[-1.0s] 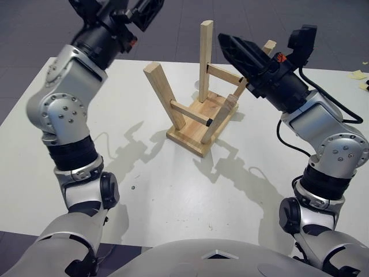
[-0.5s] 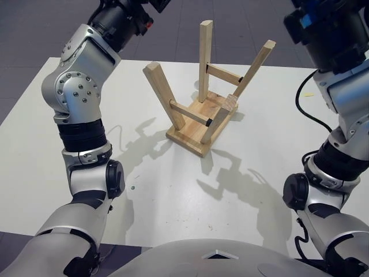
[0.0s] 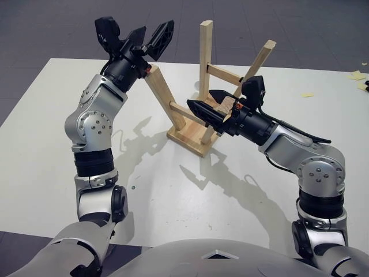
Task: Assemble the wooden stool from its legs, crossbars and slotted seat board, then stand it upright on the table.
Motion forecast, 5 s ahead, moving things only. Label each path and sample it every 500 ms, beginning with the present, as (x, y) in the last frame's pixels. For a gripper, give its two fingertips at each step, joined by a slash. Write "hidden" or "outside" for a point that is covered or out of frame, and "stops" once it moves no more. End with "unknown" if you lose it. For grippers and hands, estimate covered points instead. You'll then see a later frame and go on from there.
wooden stool: (204, 100) (206, 93) (206, 93) (206, 93) (203, 93) (195, 95) (184, 99) (180, 101) (179, 102) (179, 106) (180, 106)
left gripper: (172, 21)/(145, 27) (181, 32)/(161, 44) (167, 66)/(138, 73) (150, 86)/(115, 91) (151, 88)/(116, 92) (136, 88)/(102, 91) (93, 83)/(56, 89) (96, 96)/(62, 96) (130, 127)/(106, 113) (148, 130)/(134, 110) (155, 136)/(145, 116)
right gripper: (187, 101)/(209, 91) (220, 71)/(244, 59) (238, 86)/(267, 85) (257, 96)/(291, 101) (247, 104)/(278, 102) (219, 115)/(243, 103) (208, 125)/(230, 110) (215, 131)/(232, 116) (210, 134)/(221, 117) (206, 141)/(218, 123) (201, 142)/(212, 124)

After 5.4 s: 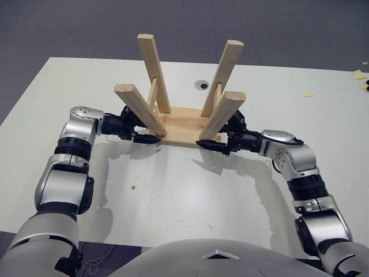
wooden stool: (181, 106) (184, 109) (195, 108) (195, 105) (197, 111) (197, 111) (197, 111) (197, 114) (199, 100) (200, 87) (202, 73)
left gripper: (160, 140)/(153, 121) (161, 139)/(157, 130) (164, 134)/(160, 128) (167, 115)/(160, 113) (144, 92)/(131, 85) (158, 147)/(148, 121) (163, 144)/(156, 125) (167, 141)/(161, 129) (154, 106)/(148, 100) (141, 72)/(134, 72) (129, 37)/(120, 43)
right gripper: (196, 142)/(208, 125) (204, 140)/(210, 131) (217, 129)/(223, 124) (217, 117)/(225, 115) (243, 108)/(253, 104) (238, 150)/(247, 122) (225, 151)/(234, 129) (224, 146)/(230, 134) (243, 104)/(246, 106) (263, 63)/(262, 77) (283, 21)/(277, 49)

